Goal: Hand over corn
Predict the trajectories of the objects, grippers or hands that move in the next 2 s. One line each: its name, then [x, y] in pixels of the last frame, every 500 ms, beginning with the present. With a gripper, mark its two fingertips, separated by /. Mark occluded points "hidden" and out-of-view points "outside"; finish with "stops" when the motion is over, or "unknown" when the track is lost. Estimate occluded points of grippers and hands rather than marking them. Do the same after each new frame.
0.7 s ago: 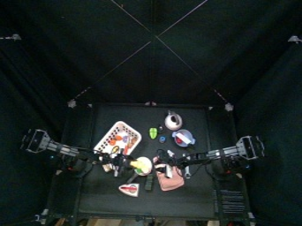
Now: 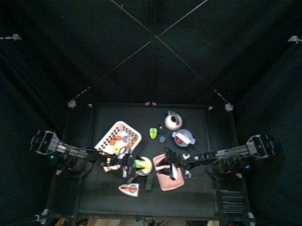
right gripper: [155, 166]/[156, 171] [153, 164]/[153, 173] [151, 162]/[150, 173] [149, 161]/[148, 171] [147, 160]/[145, 169]

